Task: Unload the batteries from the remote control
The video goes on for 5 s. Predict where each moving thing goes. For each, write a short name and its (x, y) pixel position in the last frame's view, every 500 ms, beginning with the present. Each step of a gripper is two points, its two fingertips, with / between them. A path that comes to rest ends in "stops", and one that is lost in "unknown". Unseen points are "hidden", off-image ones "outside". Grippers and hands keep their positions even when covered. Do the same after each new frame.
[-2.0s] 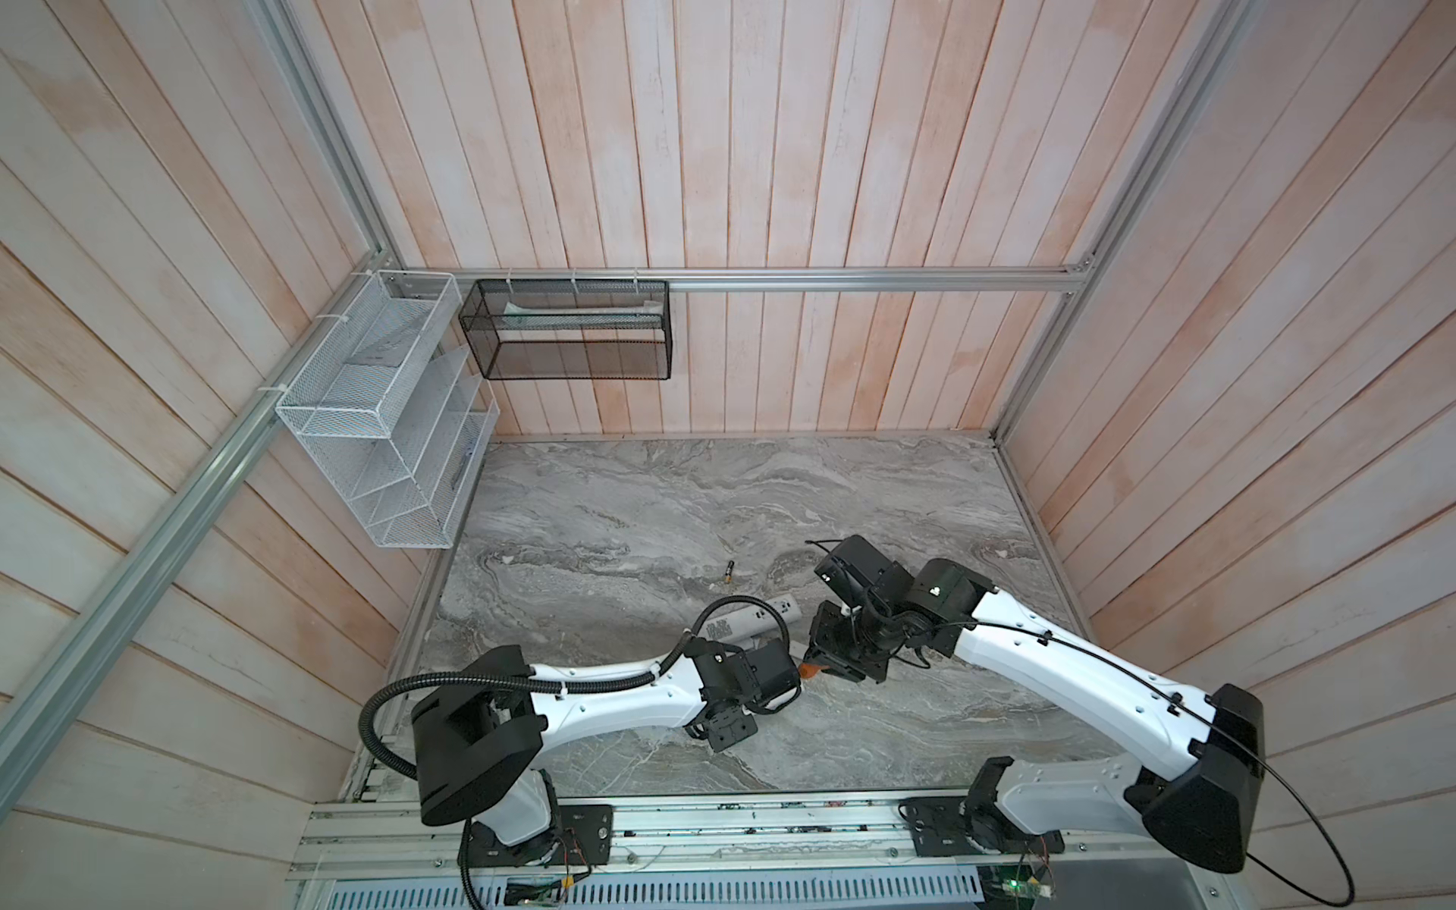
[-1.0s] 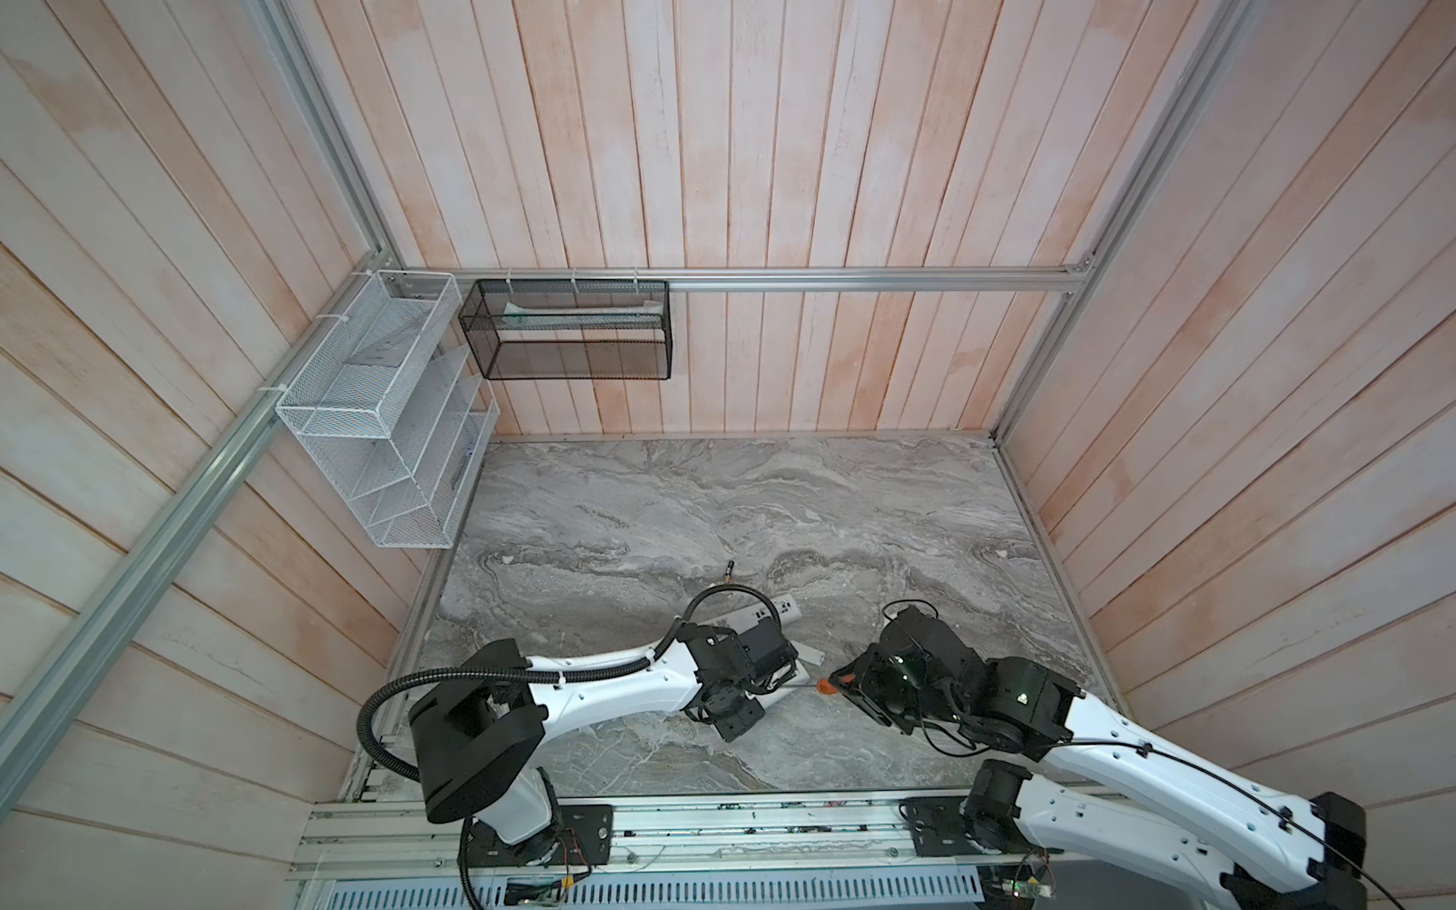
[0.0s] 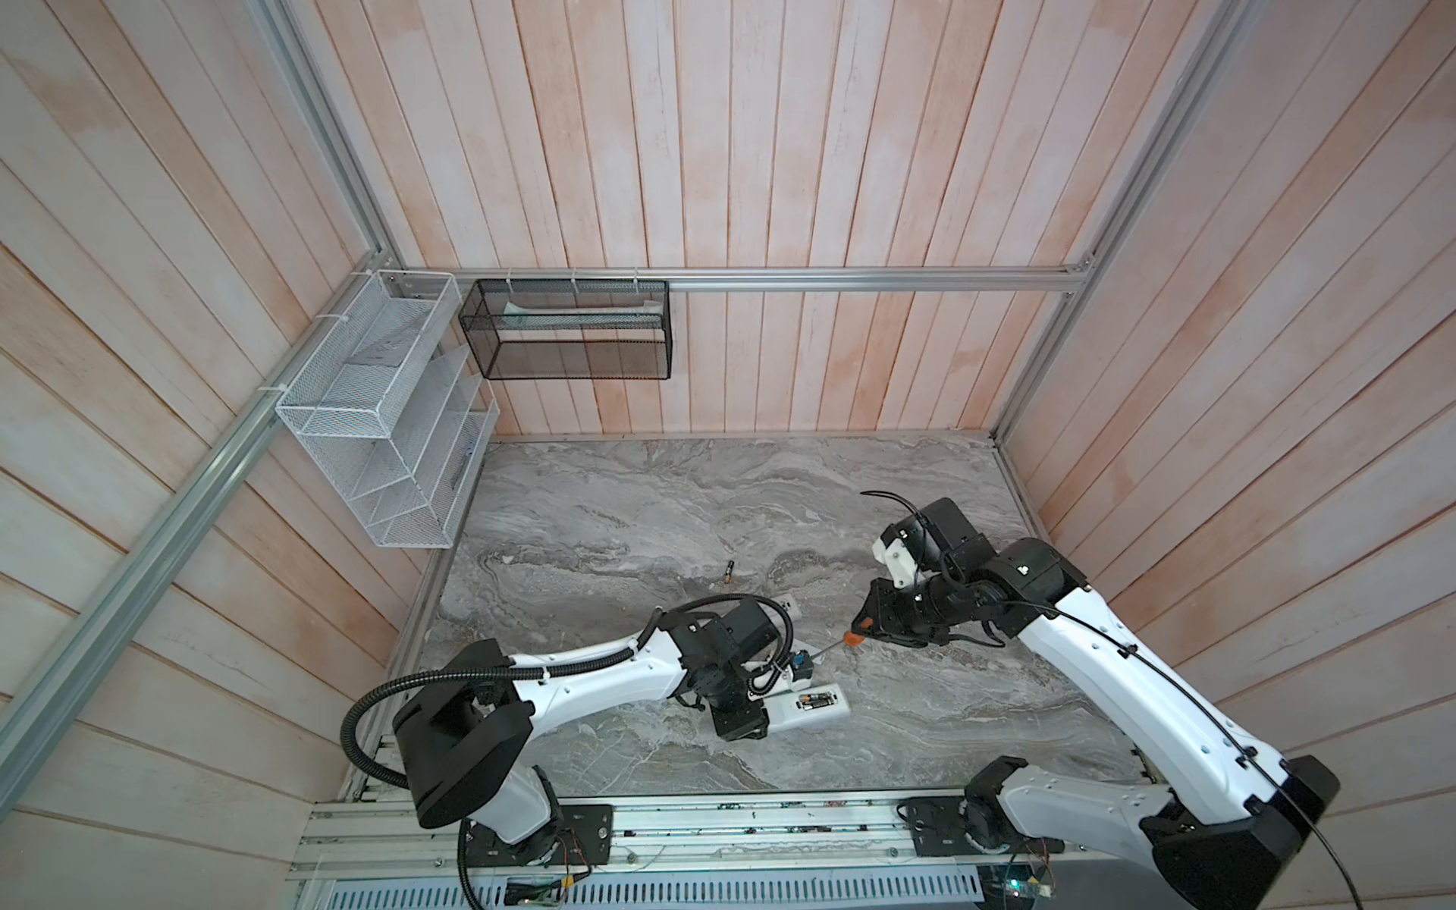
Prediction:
white remote control: (794, 710) (791, 703) (788, 697) (781, 692) (764, 692) (755, 695) (761, 704) stops
orange-handled screwdriver: (853, 637) (853, 631) (853, 626) (853, 622) (855, 629) (854, 640) (849, 659) (845, 665) stops
small dark battery: (817, 701) hidden hidden hidden hidden (778, 682) (782, 696) stops
robot's left gripper: (753, 706)/(762, 735) (752, 708)/(765, 724) (746, 716)/(761, 723) (747, 717)/(762, 716) (733, 708)/(749, 716) (720, 701)/(730, 728) stops
robot's right gripper: (854, 627)/(868, 630) (861, 616)/(875, 619) (857, 612)/(870, 615) (855, 610)/(868, 613) (855, 614)/(869, 617) (853, 638)/(865, 639) (850, 650)/(862, 650) (844, 655)/(856, 654) stops

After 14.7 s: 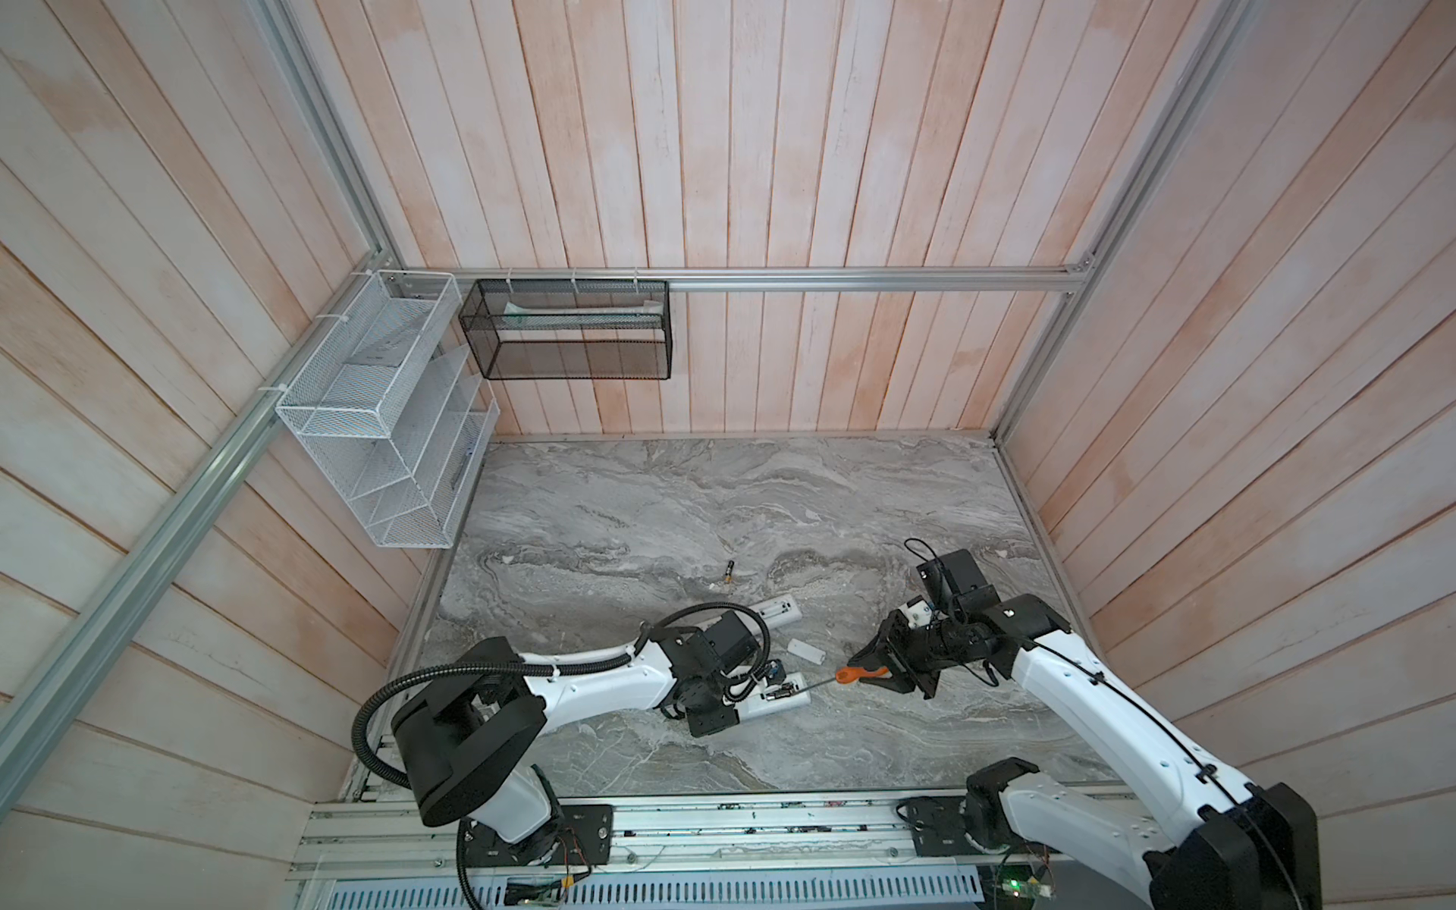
orange-handled screwdriver: (844, 676) (831, 668) (818, 660) (812, 655) (819, 654) (824, 653) (818, 654) (815, 664) (821, 678) stops
robot's right gripper: (850, 662)/(860, 675) (846, 658)/(857, 670) (819, 635)/(832, 645) (813, 646)/(825, 657) (819, 646)/(832, 657) (827, 643)/(839, 654) (817, 641)/(830, 651) (811, 649)/(824, 660) (815, 684)/(826, 696) (815, 694)/(824, 706) (811, 670)/(823, 681)

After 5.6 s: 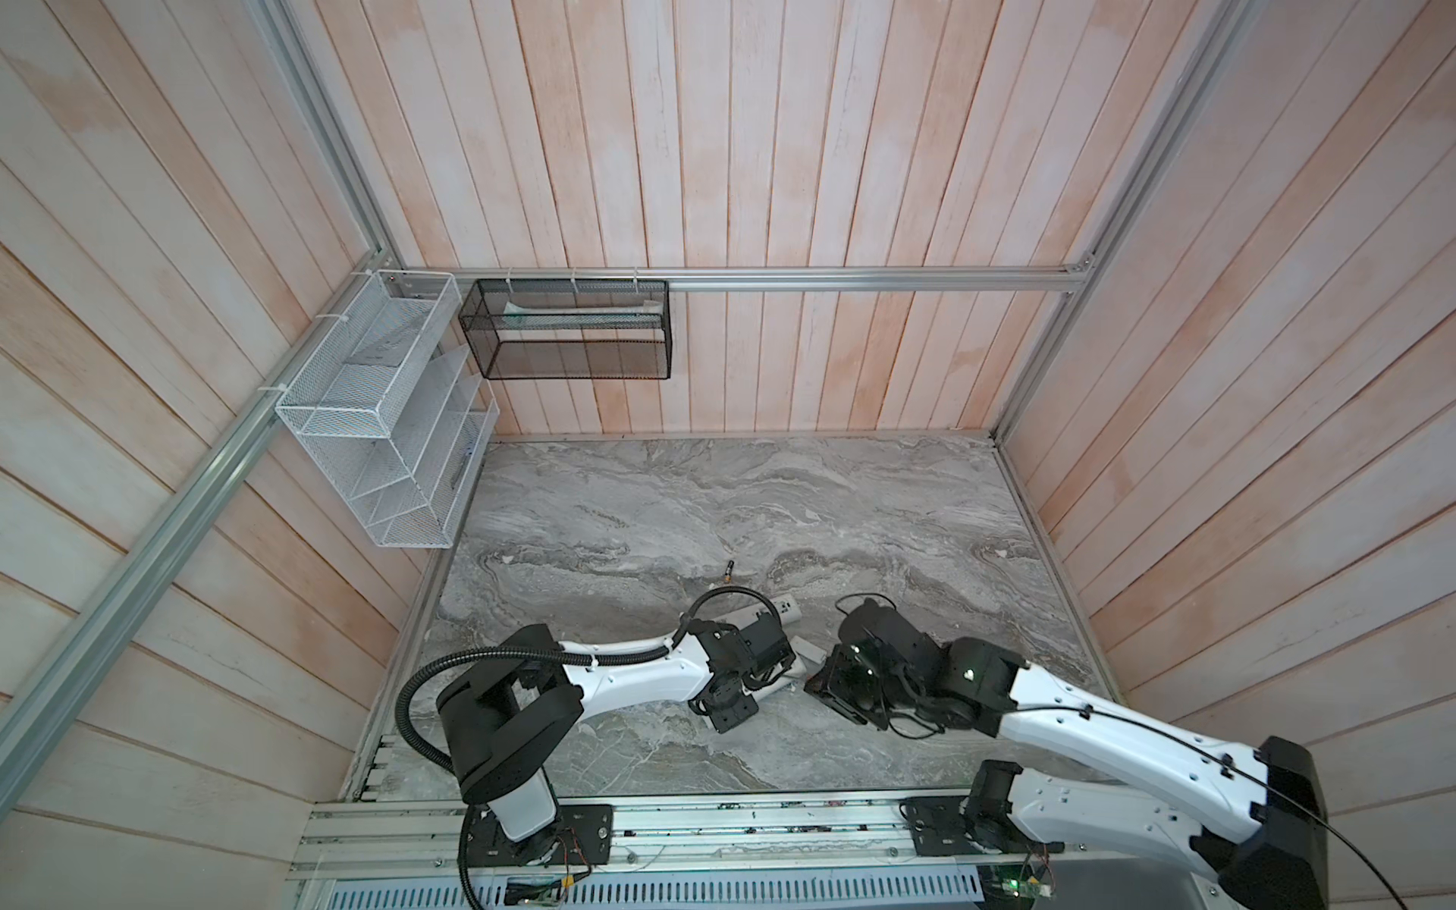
white remote control: (758, 689) (751, 689) (767, 687) (777, 689) (771, 683) (764, 667) (774, 649) (778, 639) (755, 657) (742, 689) (741, 729)
orange-handled screwdriver: (817, 682) (808, 703) (853, 701) (881, 650) (881, 604) (877, 582) (874, 567) (868, 562) (850, 599) (841, 620) (844, 614)
robot's left gripper: (721, 690)/(735, 716) (719, 690)/(735, 715) (723, 693)/(737, 718) (755, 691)/(771, 703) (754, 718)/(767, 710) (749, 694)/(757, 678) (770, 666)/(777, 648) (734, 667)/(751, 681) (702, 659)/(707, 688) (706, 672)/(705, 703) (709, 700)/(700, 730)
robot's right gripper: (806, 690)/(818, 699) (802, 715)/(810, 724) (853, 717)/(862, 727) (877, 650)/(888, 659) (870, 607)/(882, 613) (870, 590)/(882, 597) (861, 587)/(873, 592) (876, 550)/(888, 554) (864, 604)/(876, 607) (852, 638)/(863, 637) (843, 620)/(852, 617)

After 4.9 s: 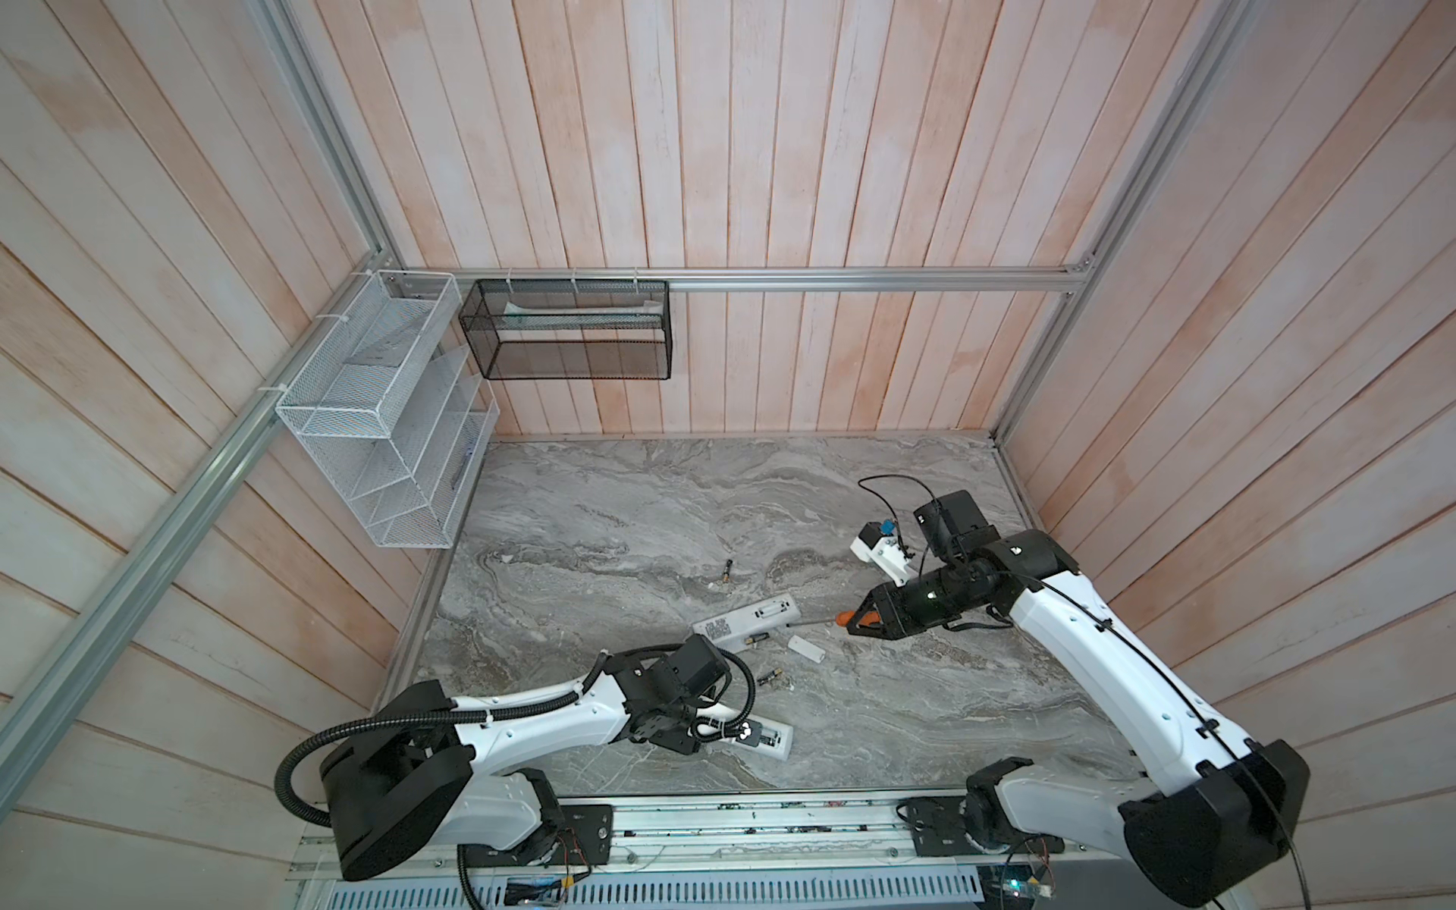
white remote control: (742, 730) (739, 723) (739, 723) (739, 723) (739, 723) (738, 723) (734, 722) (731, 725) (728, 728) (718, 732) (703, 735)
orange-handled screwdriver: (844, 617) (842, 612) (830, 644) (826, 672) (823, 695) (819, 690) (809, 678) (803, 690) (797, 702) (792, 712) hidden
robot's left gripper: (706, 702)/(698, 733) (706, 693)/(697, 723) (705, 693)/(696, 723) (705, 694)/(695, 724) (704, 694)/(695, 724) (704, 694)/(694, 724) (701, 694)/(692, 724) (701, 694)/(692, 724) (697, 697)/(688, 727) (689, 708)/(683, 739) (729, 742)/(729, 743)
robot's right gripper: (849, 628)/(859, 626) (858, 620)/(861, 607) (842, 651)/(841, 637) (848, 674)/(843, 658) (842, 707)/(836, 691) (836, 702)/(831, 688) (824, 673)/(819, 659) (832, 705)/(827, 691) (819, 705)/(816, 692) (798, 729)/(795, 711) (790, 757)/(789, 738)

